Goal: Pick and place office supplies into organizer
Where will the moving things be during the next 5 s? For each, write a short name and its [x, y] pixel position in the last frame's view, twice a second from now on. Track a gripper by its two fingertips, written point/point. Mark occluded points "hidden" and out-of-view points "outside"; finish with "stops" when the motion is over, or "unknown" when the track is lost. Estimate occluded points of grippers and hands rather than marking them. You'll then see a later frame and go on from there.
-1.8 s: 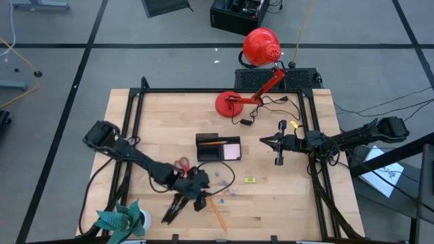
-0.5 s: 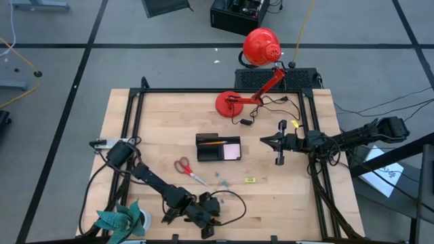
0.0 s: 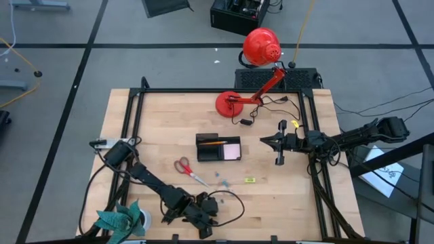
robot's left gripper: [213, 217]/[214, 224] [202, 213]/[203, 218] [220, 225]/[221, 226] [199, 219]/[200, 219] [202, 212]/[208, 213] [193, 211]/[200, 212] [194, 207]/[199, 209] [191, 207]/[196, 208] [190, 203]/[196, 204] stops

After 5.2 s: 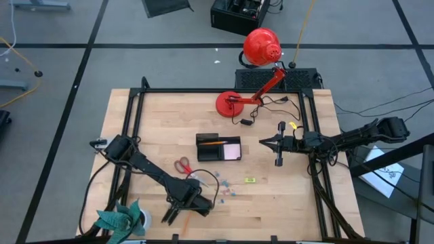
orange pencil: [188, 221] hidden [201, 199] [201, 199] [201, 199] [201, 199] [199, 194] hidden hidden hidden hidden
red-handled scissors: [189, 171] [189, 171] [189, 171] [189, 171] [189, 171] [189, 171] [186, 169] [184, 167] stops
robot's left gripper: [192, 202]/[193, 202] [207, 194]/[208, 194] [217, 181]/[217, 182] [215, 175]/[220, 179] [211, 175]/[217, 181] [210, 178]/[215, 184] [212, 180]/[212, 180] [217, 179]/[218, 180] [225, 157]/[225, 158] [237, 128]/[238, 129] [237, 125]/[237, 126]

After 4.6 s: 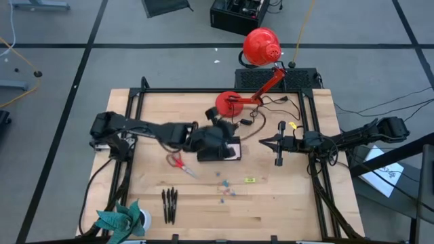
robot's left gripper: [237, 126]/[237, 126] [234, 124]/[234, 124] [219, 127]/[220, 127] [215, 131]/[215, 131] [216, 128]/[218, 134] [221, 147]/[222, 153] [214, 168]/[214, 168] [203, 171]/[203, 171] [199, 164]/[199, 164] [201, 162]/[201, 162] [209, 176]/[209, 176]

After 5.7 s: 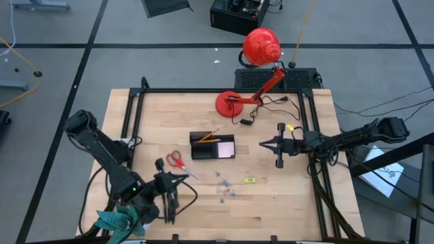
robot's left gripper: [189, 176]/[189, 176] [184, 185]/[184, 185] [176, 150]/[176, 150] [162, 150]/[162, 150] [169, 160]/[169, 160] [166, 182]/[166, 183] [160, 196]/[160, 196] [159, 195]/[162, 197] [161, 194]/[165, 196] [163, 195]/[167, 197] [166, 192]/[169, 194]

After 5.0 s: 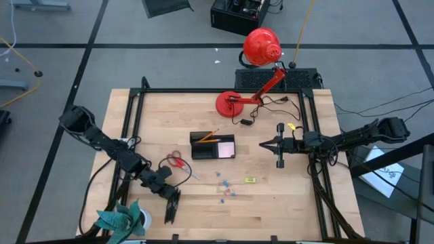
black pen: [167, 207] [169, 201] [171, 195] [172, 190] hidden hidden hidden hidden hidden hidden hidden
robot's left gripper: [166, 192]/[169, 194] [171, 191]/[171, 192] [175, 189]/[175, 190] [183, 179]/[183, 179] [195, 146]/[196, 146] [209, 129]/[209, 129] [209, 130]/[209, 131] [206, 131]/[206, 132] [205, 134]/[205, 134] [205, 133]/[205, 134] [206, 132]/[208, 137]

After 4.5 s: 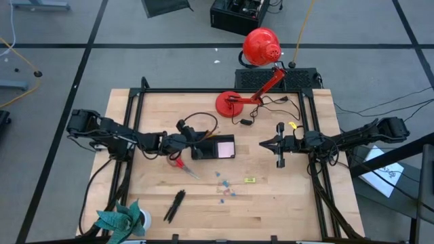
robot's left gripper: [205, 133]/[205, 134] [206, 132]/[208, 137] [204, 151]/[205, 158] [185, 194]/[186, 198] [185, 205]/[188, 208] [186, 200]/[189, 203] [180, 197]/[186, 203] [182, 196]/[188, 202] [181, 198]/[187, 204] [183, 199]/[188, 205] [188, 203]/[188, 203]

